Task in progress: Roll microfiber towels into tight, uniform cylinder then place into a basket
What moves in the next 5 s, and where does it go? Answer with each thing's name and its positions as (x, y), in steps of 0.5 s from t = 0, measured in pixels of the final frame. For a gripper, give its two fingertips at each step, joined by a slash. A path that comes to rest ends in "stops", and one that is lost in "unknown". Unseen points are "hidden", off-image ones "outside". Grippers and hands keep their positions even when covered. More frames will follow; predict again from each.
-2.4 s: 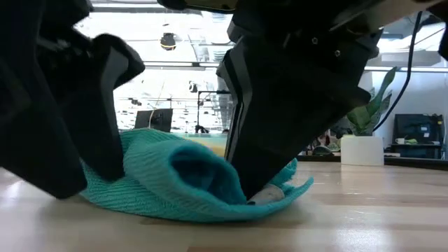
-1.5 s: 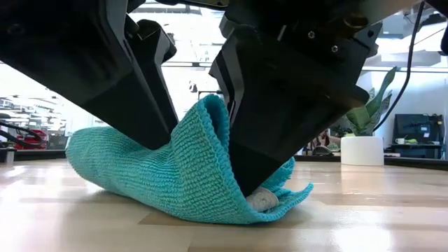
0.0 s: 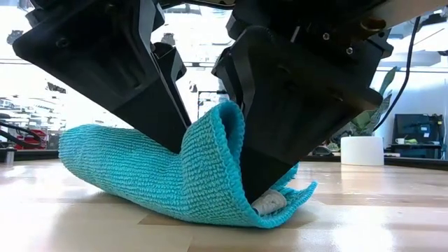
teal microfiber towel: (182, 172) (216, 173) (236, 172) (234, 173) (233, 176) (233, 179) (234, 179) (236, 179) (242, 179) (251, 179) (232, 178)
robot's left gripper: (174, 187)/(162, 199) (174, 189)/(162, 202) (163, 197)/(150, 213) (162, 197)/(159, 208) (164, 196)/(161, 206) (175, 180)/(173, 192) (144, 86)/(132, 88) (123, 151)/(90, 183) (162, 155)/(145, 184) (185, 183)/(175, 204) (118, 202)/(117, 204)
robot's right gripper: (240, 243)/(236, 236) (283, 227)/(267, 211) (332, 144)/(316, 139) (227, 154)/(219, 144) (231, 150)/(232, 144) (258, 197)/(257, 189) (270, 202)/(269, 193) (269, 204)/(268, 195) (269, 205)/(268, 196) (272, 207)/(270, 197) (285, 217)/(279, 206)

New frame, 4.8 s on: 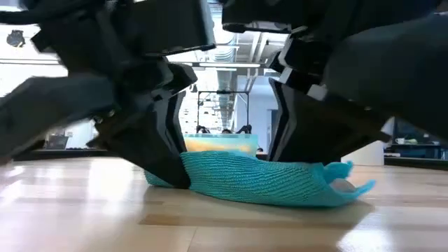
teal microfiber towel: (253, 179) (200, 177) (147, 176) (126, 177) (126, 180) (126, 183) (127, 182) (141, 181) (140, 173) (137, 170) (146, 173)
robot's left gripper: (169, 205)/(167, 207) outside (13, 201)/(11, 201) (36, 204)/(34, 204) (44, 206)/(42, 206) (42, 207)/(39, 207) (42, 207)/(39, 207) (52, 205)/(19, 207) (109, 75)/(89, 60) (31, 34)/outside (94, 137)/(52, 161)
robot's right gripper: (283, 213)/(279, 202) outside/(336, 239) (287, 118)/(277, 104) (216, 165)/(193, 131) (210, 213)/(188, 162) (207, 224)/(199, 195) (207, 218)/(207, 216) (208, 223)/(208, 220) (209, 226)/(208, 223) (203, 223)/(202, 221) (204, 227)/(204, 224)

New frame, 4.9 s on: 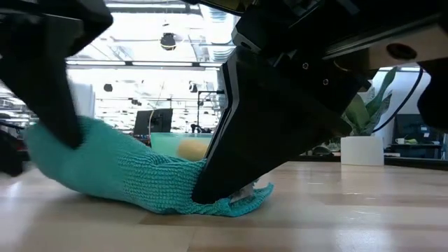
teal microfiber towel: (141, 172) (167, 178) (173, 171) (180, 163) (185, 158) (184, 160) (179, 168) (179, 173) (195, 168) (209, 165) (220, 162)
robot's left gripper: (72, 144)/(15, 172) (127, 146)/(107, 165) (124, 183)/(108, 199) (112, 197)/(101, 213) (108, 200)/(100, 215) (111, 200)/(103, 214) (111, 200)/(103, 215) (121, 195)/(117, 208) (138, 181)/(139, 194) (150, 179)/(157, 188) (165, 176)/(175, 183)
robot's right gripper: (204, 226)/(204, 224) (206, 231)/(206, 228) (211, 239)/(210, 228) (241, 198)/(233, 176) (227, 62)/(220, 58) (189, 148)/(191, 137) (202, 150)/(208, 143) (225, 201)/(230, 193) (247, 200)/(249, 193) (329, 60)/(328, 58) (295, 104)/(297, 105)

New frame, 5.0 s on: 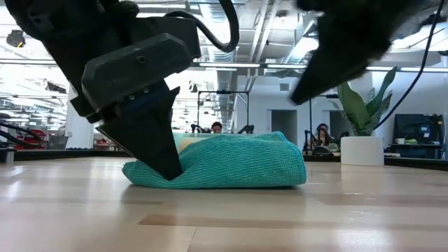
teal microfiber towel: (220, 162) (220, 162) (217, 164) (214, 165) (211, 165) (232, 165) (241, 165) (242, 165) (242, 165) (246, 164) (242, 162)
robot's left gripper: (165, 176)/(175, 183) (165, 175)/(174, 183) (165, 175)/(174, 183) (166, 174)/(172, 184) (144, 146)/(144, 158) (43, 104)/(35, 118) (71, 106)/(71, 106) (113, 82)/(113, 79) (168, 118)/(165, 96) (181, 178)/(182, 166) (197, 174)/(197, 173)
robot's right gripper: (295, 104)/(297, 105) (249, 109)/(255, 120) (251, 146)/(258, 164) (261, 199)/(269, 207) (266, 204)/(267, 205) (279, 180)/(279, 181) (288, 181)/(288, 182) (284, 179)/(284, 180) stops

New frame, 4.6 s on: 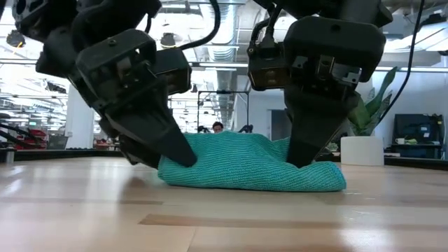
teal microfiber towel: (246, 164) (241, 161) (226, 125) (218, 100) (218, 115) (218, 139) (216, 143) (216, 148) stops
translucent green basket: (204, 148) (204, 148) (204, 148) (204, 148) (204, 148) (204, 148) (206, 148) (209, 148) stops
robot's left gripper: (189, 181)/(192, 170) (197, 174)/(197, 174) (193, 128)/(193, 128) (200, 96)/(200, 96) (201, 113)/(201, 113) (199, 137)/(199, 137) (196, 139)/(197, 139) (187, 130)/(191, 131) (178, 92)/(181, 93) (164, 98)/(167, 99) (157, 100)/(159, 100)
robot's right gripper: (286, 179)/(286, 180) (281, 178)/(281, 179) (251, 151)/(252, 152) (234, 96)/(234, 97) (235, 106)/(235, 106) (233, 140)/(233, 140) (235, 143)/(235, 143) (242, 147)/(242, 147) (240, 146)/(243, 144) (250, 139)/(253, 137) (249, 109)/(251, 112)

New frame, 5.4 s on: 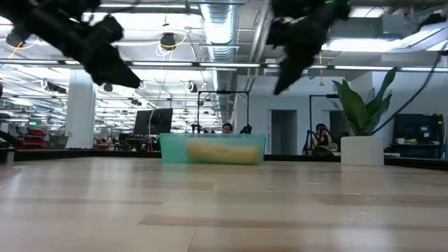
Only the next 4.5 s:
robot's left gripper: (141, 87)/(142, 85) (119, 46)/(116, 40) (121, 63)/(118, 58) stops
robot's right gripper: (271, 88)/(268, 94) (326, 37)/(313, 54) (355, 46)/(339, 61) (357, 75)/(343, 87) stops

